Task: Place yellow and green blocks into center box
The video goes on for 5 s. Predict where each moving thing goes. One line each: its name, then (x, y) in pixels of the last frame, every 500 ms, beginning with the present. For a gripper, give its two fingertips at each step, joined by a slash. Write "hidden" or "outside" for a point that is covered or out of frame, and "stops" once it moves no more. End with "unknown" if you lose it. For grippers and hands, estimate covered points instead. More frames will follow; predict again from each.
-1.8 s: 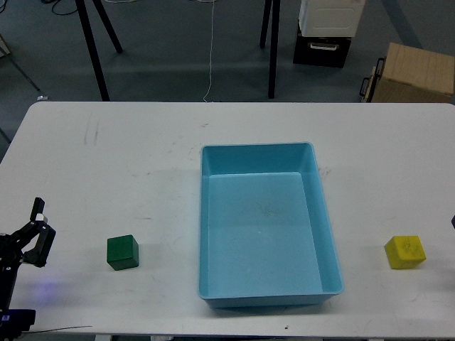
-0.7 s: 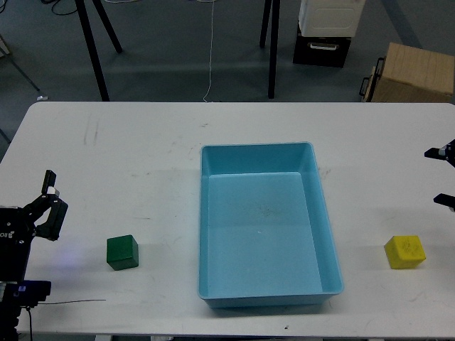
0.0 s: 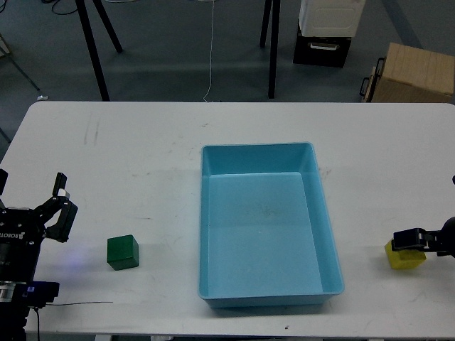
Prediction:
yellow block: (405, 252) (405, 252) (371, 203) (304, 182) (265, 210) (249, 223) (235, 227) stops
robot's left gripper: (10, 172)/(65, 177) (12, 176)/(66, 180) (13, 177)/(66, 182) (14, 175)/(67, 179) (21, 178)/(73, 183) (23, 177)/(75, 182) (24, 177)/(76, 183) (37, 175)/(87, 182) (34, 173)/(85, 180) (21, 165)/(74, 171) outside/(54, 150)
robot's right gripper: (395, 246)/(436, 253) (382, 247)/(398, 249) (399, 226)/(399, 226) (302, 162)/(302, 162) (249, 210)/(260, 215) (244, 207)/(265, 218) (238, 180)/(270, 200) (291, 39)/(299, 86) outside outside/(451, 102) outside

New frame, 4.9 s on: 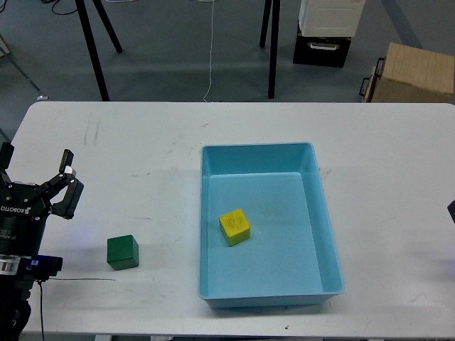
green block: (123, 252) (123, 252) (123, 252) (123, 252) (123, 252) (123, 252) (123, 252) (123, 252) (123, 252) (123, 252) (124, 236)
robot's left gripper: (13, 145)/(68, 153) outside/(8, 112) outside (113, 3)/(131, 71) (157, 163)/(121, 186) (75, 235)/(29, 242) (110, 236)/(67, 241) (132, 238)/(91, 243) (140, 234)/(100, 239) (137, 242)/(99, 248) (119, 251)/(111, 251)
robot's right gripper: outside outside outside outside outside outside outside/(453, 159) outside/(443, 164) outside/(437, 168) stops

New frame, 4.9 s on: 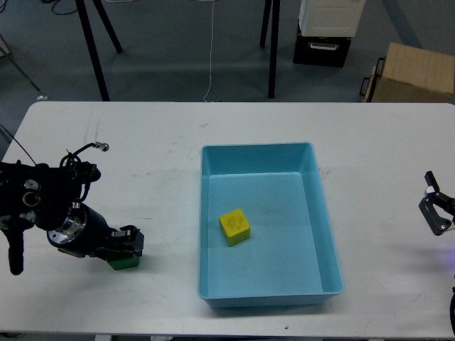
green block: (123, 252) (127, 198) (234, 174) (267, 216) (248, 208) (237, 208) stops
robot's left gripper: (128, 251)/(113, 253) (117, 216)/(117, 216) (226, 165)/(226, 165) (265, 212)/(260, 210) (252, 205)/(239, 200) (248, 206)/(216, 194) (246, 180)/(205, 169) (270, 74)/(235, 103) outside (1, 92)/(66, 114) (35, 180)/(91, 194)
robot's right gripper: outside/(438, 171) outside/(444, 169) outside/(450, 167) outside outside outside outside outside outside outside outside

